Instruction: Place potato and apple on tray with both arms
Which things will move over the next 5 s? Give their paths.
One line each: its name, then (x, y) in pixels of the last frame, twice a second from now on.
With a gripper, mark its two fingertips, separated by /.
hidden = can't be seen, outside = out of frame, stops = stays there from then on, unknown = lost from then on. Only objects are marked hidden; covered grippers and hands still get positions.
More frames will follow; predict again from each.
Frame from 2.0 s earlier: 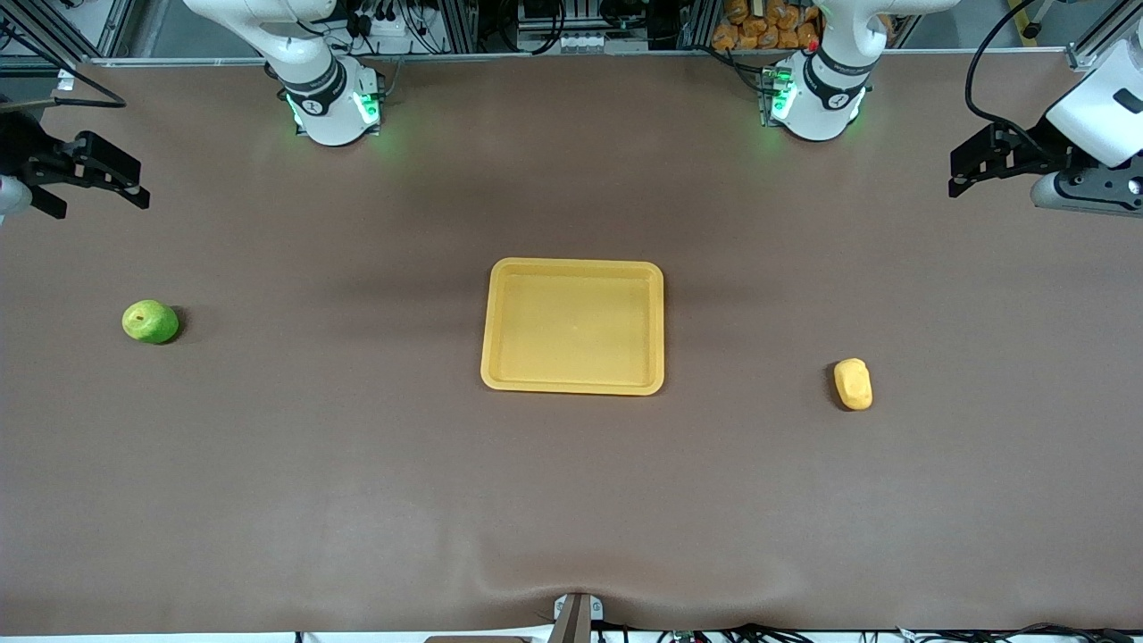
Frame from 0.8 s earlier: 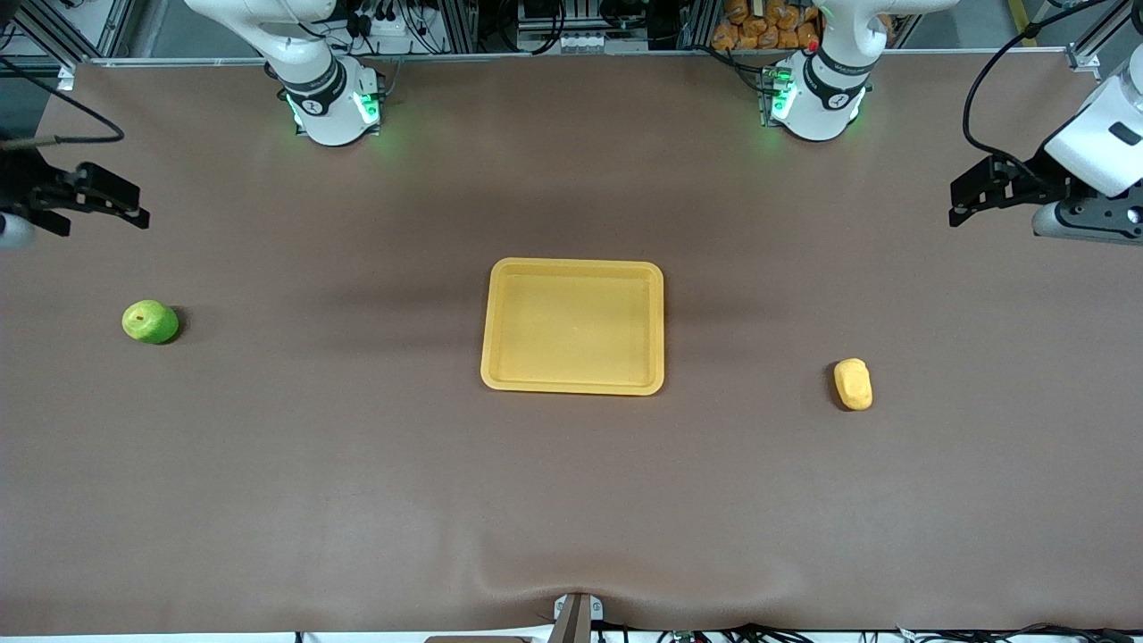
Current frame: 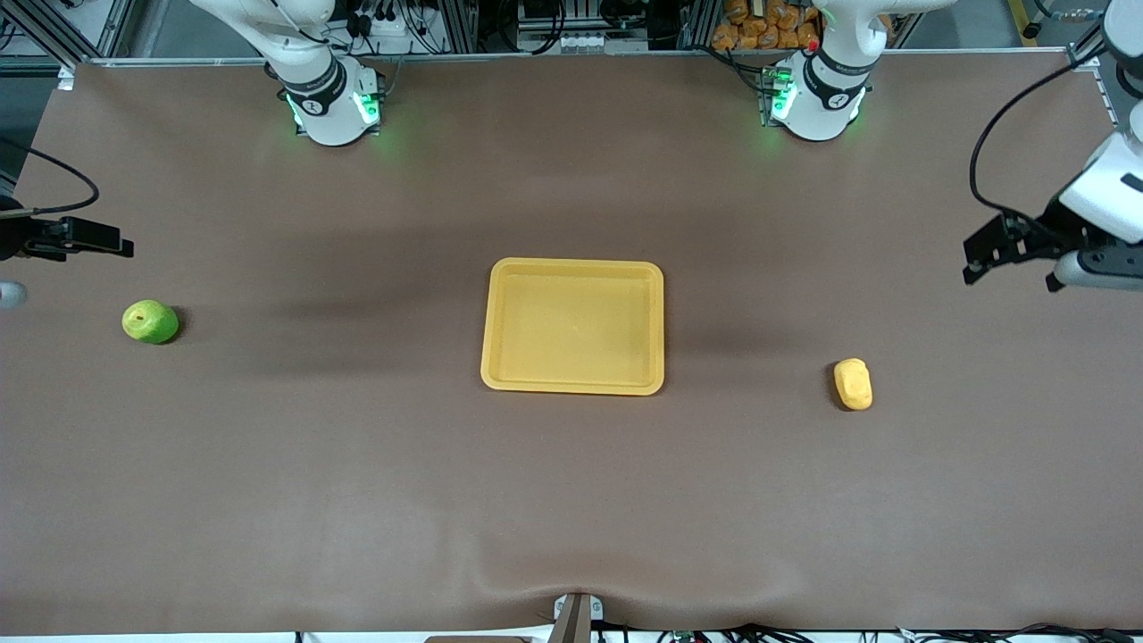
robot's left gripper: (974, 286)/(1053, 292) (959, 325)/(1032, 331) (923, 315)/(987, 320) (899, 316)/(958, 320) (878, 335)/(931, 334) (859, 355)/(908, 348) (847, 372)/(893, 362) (831, 385)/(874, 372) (835, 390)/(872, 380) (848, 398)/(876, 391) (836, 399)/(868, 389)
robot's right gripper: (68, 254)/(130, 250) (55, 261)/(113, 260) (19, 271)/(76, 277) (5, 317)/(70, 323) (64, 334)/(120, 338) (91, 326)/(140, 331) (104, 318)/(150, 325) (115, 317)/(159, 323) (127, 317)/(170, 324) (136, 310)/(173, 316) (127, 310)/(164, 317)

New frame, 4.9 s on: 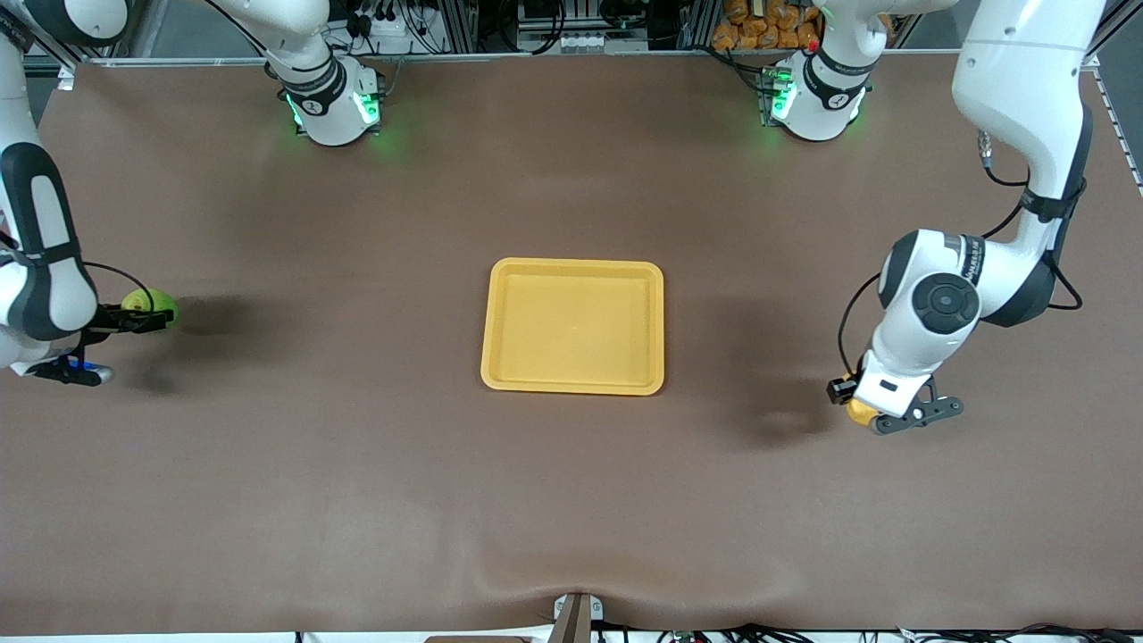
green apple: (148, 311) (148, 323) (148, 323) (188, 322) (232, 320) (274, 322) (334, 326) (395, 326) (456, 326) (511, 325) (527, 325)
yellow potato: (863, 398) hidden (675, 313) (652, 313) (627, 315) stops
robot's left gripper: (847, 402)/(878, 393) (773, 373)/(806, 363) (672, 319)/(704, 310) (630, 310)/(660, 303) (616, 314)/(644, 308) (611, 320)/(649, 311) (609, 333)/(657, 322) (701, 362)/(758, 349) (814, 370)/(878, 357) (877, 330)/(944, 321) (922, 296)/(996, 295)
robot's right gripper: (132, 308)/(169, 314) (134, 320)/(167, 329) (132, 319)/(167, 331) (161, 318)/(199, 331) (215, 313)/(255, 329) (255, 312)/(295, 331) (316, 314)/(355, 336) (386, 315)/(422, 341) (453, 315)/(486, 344) (501, 315)/(530, 343) (514, 310)/(543, 337)

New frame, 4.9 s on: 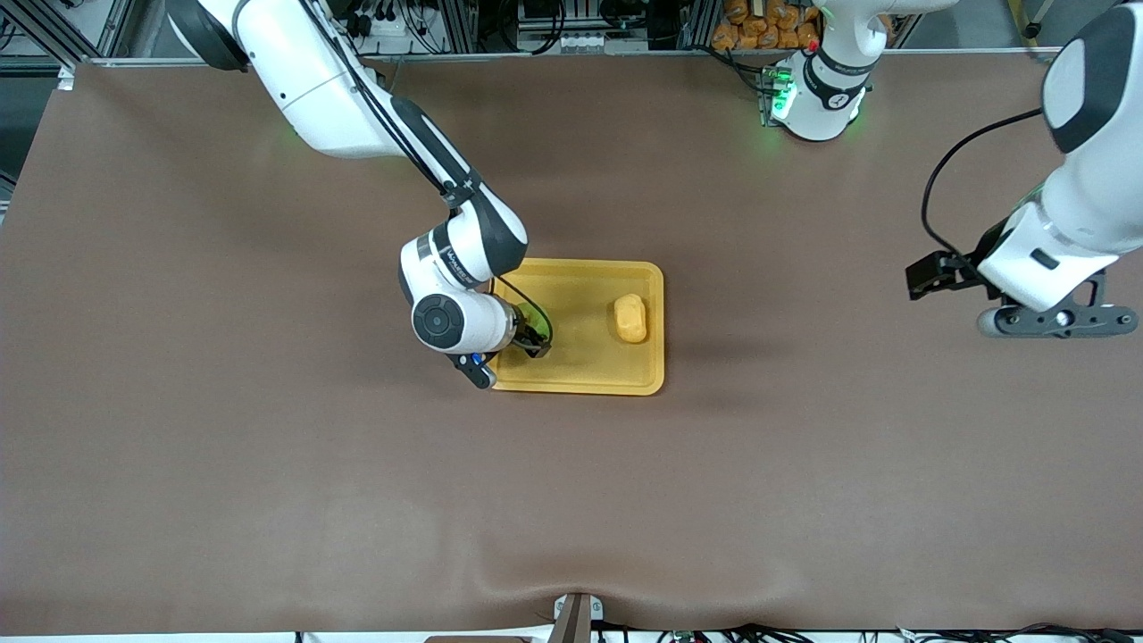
robot's left gripper: (917, 300)/(991, 298) (933, 249)/(1008, 254) (930, 230)/(1005, 240) (935, 224)/(1009, 232) (934, 225)/(1009, 229) (939, 226)/(1014, 229) (940, 226)/(1016, 229) (942, 226)/(1018, 229) stops
robot's right gripper: (514, 311)/(543, 338) (513, 310)/(542, 337) (501, 314)/(533, 347) (450, 333)/(486, 369) (357, 356)/(391, 396) (281, 346)/(324, 380) (185, 332)/(239, 354) (93, 286)/(157, 294) (49, 202)/(119, 209) (66, 198)/(137, 203) (72, 187)/(143, 188)

